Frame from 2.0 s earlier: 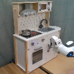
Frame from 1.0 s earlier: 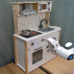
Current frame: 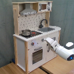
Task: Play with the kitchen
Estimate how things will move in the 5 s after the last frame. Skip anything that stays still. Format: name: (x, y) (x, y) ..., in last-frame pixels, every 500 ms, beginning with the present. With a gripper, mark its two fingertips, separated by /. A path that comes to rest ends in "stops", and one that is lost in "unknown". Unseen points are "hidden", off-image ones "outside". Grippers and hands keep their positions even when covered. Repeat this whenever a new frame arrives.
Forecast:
gripper: (45, 40)/(47, 44) (44, 40)/(47, 43) (42, 40)/(46, 42) (40, 41)/(44, 42) (38, 41)/(43, 41) (37, 42)/(43, 41) (37, 44)/(42, 42) (35, 44)/(40, 42) (33, 44)/(37, 42) (30, 45)/(35, 43) (30, 44)/(34, 42)

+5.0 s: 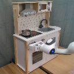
gripper: (30, 44)/(34, 42) (32, 43)/(32, 43) (33, 43)/(33, 43) (33, 43)/(33, 43) (33, 43)/(33, 43) (33, 43)/(33, 43) (33, 43)/(33, 43) (33, 43)/(33, 43) (33, 43)/(33, 43) (32, 42)/(34, 47) (34, 42)/(36, 47)

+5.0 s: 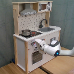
gripper: (34, 42)/(36, 47) (35, 40)/(37, 45) (37, 39)/(39, 44) (39, 37)/(41, 42) (41, 34)/(44, 39) (43, 32)/(46, 37) (45, 29)/(48, 34) (46, 26)/(50, 31) (47, 22)/(51, 27) (46, 21)/(50, 25) (44, 20)/(49, 24)

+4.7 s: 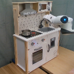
gripper: (45, 20)/(50, 25) (43, 21)/(49, 24) (42, 21)/(47, 24) (40, 22)/(45, 24) (38, 22)/(44, 24) (37, 23)/(42, 24) (36, 23)/(42, 24) (36, 24)/(42, 25) (37, 26)/(42, 26) (37, 27)/(42, 27) (36, 27)/(41, 27)

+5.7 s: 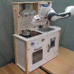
small steel pot: (26, 33) (26, 33) (26, 33) (26, 33) (26, 33) (26, 33) (26, 33) (26, 33) (26, 33) (26, 33) (24, 33)
gripper: (35, 27)/(40, 27) (33, 28)/(39, 27) (32, 28)/(37, 27) (31, 28)/(36, 28) (30, 28)/(35, 28) (29, 29)/(34, 28) (28, 29)/(34, 28) (28, 29)/(34, 28) (27, 31)/(32, 30) (27, 32)/(30, 32) (28, 33)/(28, 33)

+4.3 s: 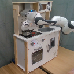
small steel pot: (26, 33) (24, 33) (23, 33) (25, 30) (27, 28) (29, 28) (32, 28) (34, 28) (35, 27) (37, 27) (39, 28)
gripper: (26, 32)/(31, 32) (28, 33)/(28, 33) (27, 33)/(27, 33) (29, 31)/(29, 31) (31, 29)/(31, 29) (34, 28)/(34, 28) (37, 28)/(37, 28) (39, 28)/(39, 28) (40, 27)/(40, 27) (42, 27)/(42, 27) (44, 27)/(44, 27)

